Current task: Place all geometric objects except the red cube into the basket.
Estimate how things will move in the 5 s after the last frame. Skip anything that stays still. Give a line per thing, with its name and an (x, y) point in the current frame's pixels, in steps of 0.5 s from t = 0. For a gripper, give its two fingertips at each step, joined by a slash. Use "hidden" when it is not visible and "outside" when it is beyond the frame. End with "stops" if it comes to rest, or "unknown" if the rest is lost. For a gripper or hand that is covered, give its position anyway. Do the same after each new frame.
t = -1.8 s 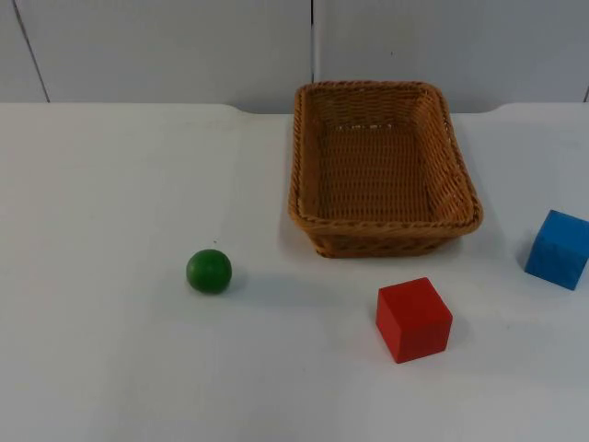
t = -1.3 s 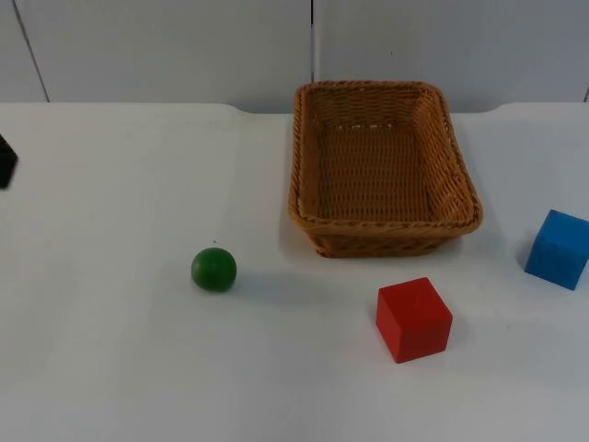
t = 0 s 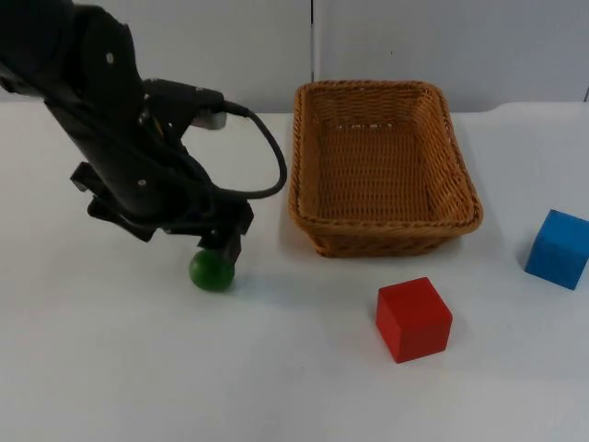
green ball: (212, 270) (209, 272) (210, 271) (207, 214) (239, 115) (327, 131) (344, 189) (346, 198) (345, 199) (339, 199) (333, 199)
left gripper: (147, 240)/(230, 262) (169, 255)/(240, 276) (189, 268)/(231, 284) (187, 212)/(232, 226) (219, 113)/(264, 126) (307, 128)/(349, 142) (323, 176)/(372, 189) (323, 135)/(409, 148) (263, 35)/(369, 51) outside outside

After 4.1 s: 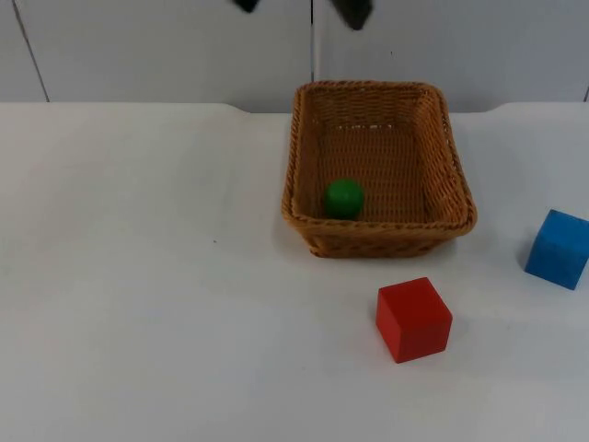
green ball: (344, 199) (338, 199) (332, 200) (327, 200) stops
blue cube: (560, 250) (560, 250) (560, 250) (560, 250) (560, 250) (560, 250) (561, 249) (561, 247) (583, 116) (532, 54) (435, 68)
right gripper: outside outside outside outside outside outside (543, 235)/(572, 197) (549, 257)/(569, 222) (575, 130)/(585, 102) (515, 64)/(540, 42) (413, 73)/(450, 56)

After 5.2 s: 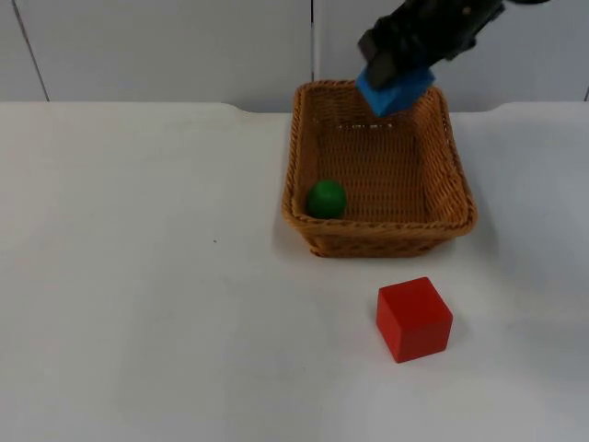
blue cube: (396, 80) (366, 125) (341, 160) stops
right gripper: (375, 84)/(411, 67) (353, 70)/(403, 50) (336, 60)/(396, 37) outside outside outside outside outside outside outside outside

